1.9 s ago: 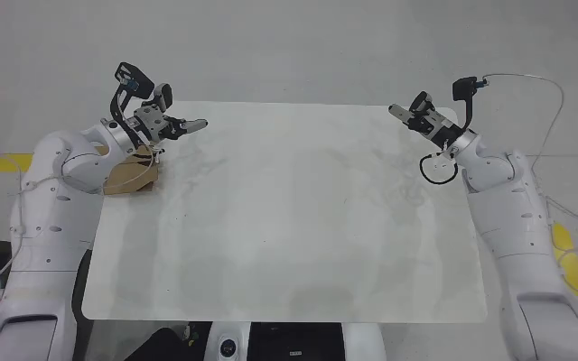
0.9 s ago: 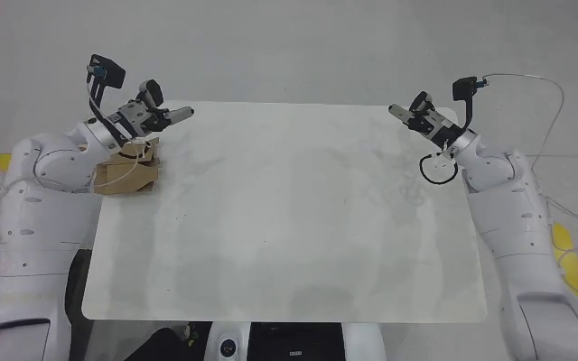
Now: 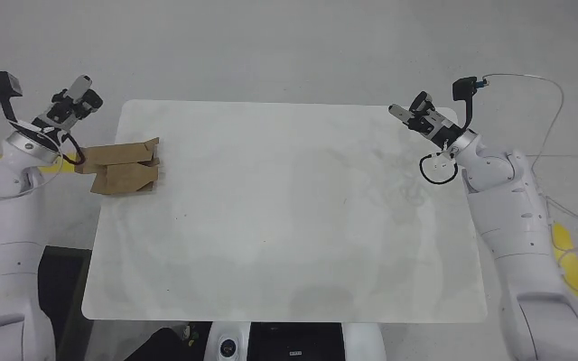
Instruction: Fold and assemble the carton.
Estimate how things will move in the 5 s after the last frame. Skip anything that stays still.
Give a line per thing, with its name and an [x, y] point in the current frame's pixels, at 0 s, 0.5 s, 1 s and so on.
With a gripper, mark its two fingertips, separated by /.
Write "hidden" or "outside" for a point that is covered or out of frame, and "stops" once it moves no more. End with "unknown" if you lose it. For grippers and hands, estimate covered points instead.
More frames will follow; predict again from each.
brown cardboard carton: [122, 167] [122, 167] [122, 167] [122, 167] [122, 166] [124, 153] [135, 122] [174, 111] [236, 131] [258, 156] [271, 177]
robot's left gripper: [91, 93]/[83, 78] [48, 122]/[29, 97] [35, 162]/[24, 134] [74, 185]/[72, 159] [87, 171]/[84, 154] [81, 149]/[81, 148] [58, 101]/[58, 101] [148, 82]/[148, 82] [216, 93]/[216, 93] [246, 118]/[247, 118] [267, 138]/[267, 138]
robot's right gripper: [390, 109]/[411, 97] [390, 109]/[411, 97] [390, 109]/[411, 97] [390, 109]/[411, 97] [390, 109]/[411, 97] [390, 109]/[411, 97] [390, 109]/[411, 97] [390, 109]/[411, 97] [390, 109]/[411, 97] [390, 110]/[411, 98] [347, 142]/[353, 128]

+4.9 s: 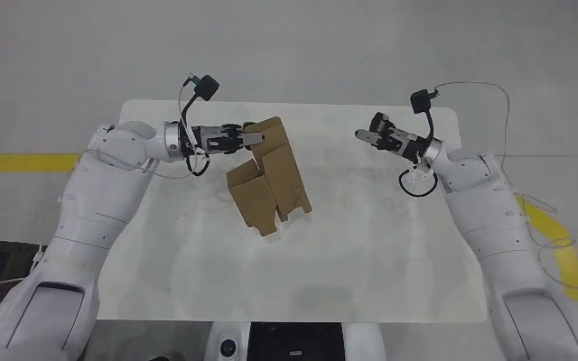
brown cardboard carton: [270, 176] [275, 179] [275, 176] [281, 165] [287, 153] [294, 142] [300, 133] [306, 123] [306, 122] [302, 124] [301, 142]
robot's left gripper: [264, 136]/[264, 136] [273, 139]/[273, 139] [270, 135]/[270, 135] [269, 136]/[269, 136] [258, 118]/[258, 123] [236, 108]/[239, 116] [250, 134]/[252, 146] [268, 142]/[269, 155] [276, 145]/[276, 145] [269, 145]/[269, 145] [266, 151]/[266, 152]
robot's right gripper: [357, 135]/[368, 120] [316, 157]/[317, 144] [294, 167]/[292, 155] [284, 169]/[283, 166] [287, 163]/[287, 162] [313, 126]/[313, 126] [321, 112]/[321, 112] [323, 114]/[323, 114] [322, 115]/[322, 115] [335, 112]/[327, 114] [350, 126]/[342, 123]

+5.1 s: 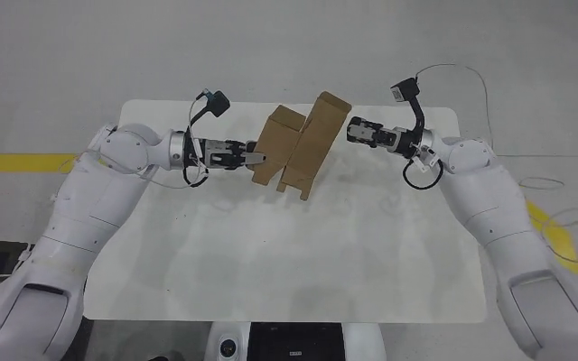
brown cardboard carton: [301, 146] [298, 166] [298, 178] [295, 180] [298, 161] [299, 135] [295, 131] [292, 131] [286, 136] [283, 140] [283, 141]
robot's left gripper: [265, 157]/[265, 157] [261, 175]/[261, 175] [261, 185]/[261, 185] [258, 186]/[258, 186] [238, 144]/[235, 152] [236, 122]/[232, 123] [244, 137]/[241, 134] [240, 143]/[232, 137] [242, 143]/[236, 132] [245, 142]/[243, 129] [246, 144]/[248, 138]
robot's right gripper: [351, 130]/[344, 127] [346, 152]/[339, 144] [334, 163]/[329, 152] [320, 164]/[320, 164] [326, 145]/[326, 145] [327, 123]/[327, 123] [318, 122]/[318, 122] [320, 122]/[320, 122] [313, 128]/[313, 128] [308, 130]/[308, 130] [308, 130]/[308, 131]

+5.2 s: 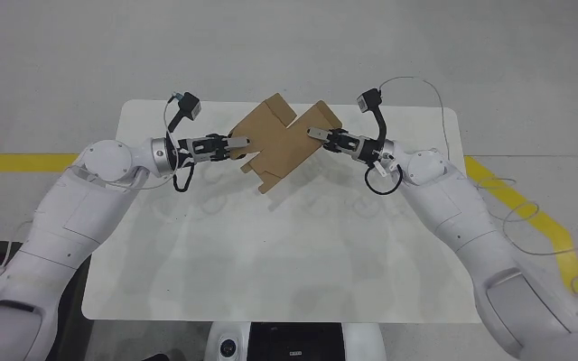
brown cardboard carton: [283, 141] [282, 140] [262, 142] [268, 169] [275, 181] [273, 180] [274, 185] [274, 189] [271, 189] [270, 191] [272, 197]
robot's left gripper: [246, 144]/[248, 140] [246, 142]/[246, 141] [244, 141]/[244, 141] [249, 171]/[249, 171] [255, 183]/[255, 183] [252, 182]/[252, 182] [253, 184]/[253, 184] [254, 190]/[254, 191] [255, 194]/[255, 194] [256, 198]/[256, 199] [257, 202]/[257, 202]
robot's right gripper: [308, 131]/[308, 131] [307, 130]/[307, 131] [338, 131]/[334, 130] [327, 148]/[310, 153] [314, 155]/[294, 161] [311, 159]/[289, 163] [311, 175]/[290, 177] [311, 173]/[291, 175] [306, 177]/[286, 178] [308, 172]/[288, 176] [319, 174]/[297, 179]

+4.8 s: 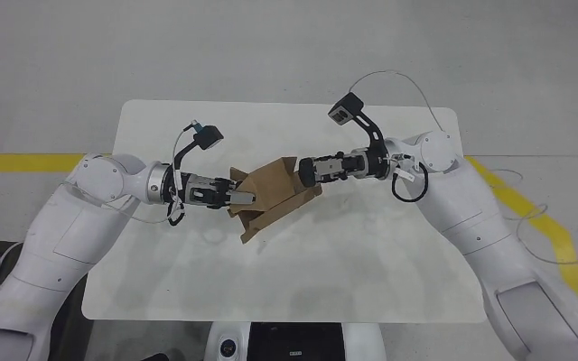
brown cardboard carton: [271, 194] [274, 201] [283, 196] [284, 197] [282, 201] [281, 201] [280, 197] [279, 194] [277, 192] [274, 191] [270, 191]
robot's left gripper: [255, 198]/[255, 198] [258, 206]/[258, 206] [257, 205]/[257, 205] [257, 205]/[256, 205] [257, 207]/[257, 207] [257, 208]/[257, 209] [256, 203]/[252, 210] [246, 191]/[230, 203] [242, 190]/[226, 200] [250, 193]/[229, 204] [255, 194]/[237, 208]
robot's right gripper: [319, 169]/[297, 174] [314, 176]/[293, 181] [306, 180]/[288, 185] [299, 183]/[286, 188] [284, 193]/[278, 195] [276, 196]/[275, 197] [275, 196]/[275, 196] [273, 192]/[273, 192] [276, 182]/[276, 182] [264, 186]/[264, 186] [257, 184]/[257, 184]

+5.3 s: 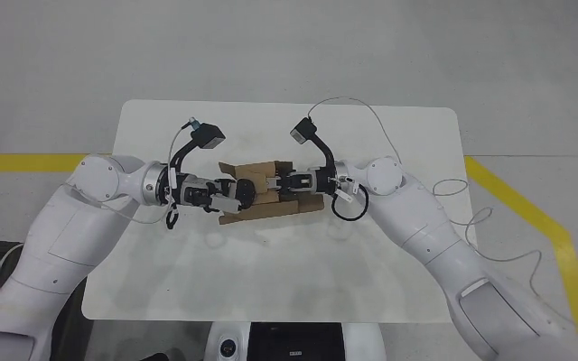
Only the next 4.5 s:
brown cardboard carton: [267, 190] [270, 194] [273, 197] [267, 203] [264, 203] [269, 185] [275, 171] [273, 164] [269, 159] [265, 154]
robot's left gripper: [254, 193]/[237, 206] [249, 183]/[227, 193] [242, 178]/[225, 185] [240, 175]/[224, 181] [241, 175]/[224, 181] [242, 176]/[227, 185] [245, 184]/[229, 195] [248, 191]/[231, 204] [249, 195]/[234, 207] [248, 190]/[232, 200]
robot's right gripper: [254, 184]/[254, 184] [255, 182]/[255, 182] [264, 191]/[264, 191] [257, 199]/[257, 199] [254, 199]/[254, 199] [261, 180]/[261, 180] [268, 164]/[268, 164] [269, 155]/[269, 155] [262, 156]/[262, 156] [255, 162]/[254, 162]

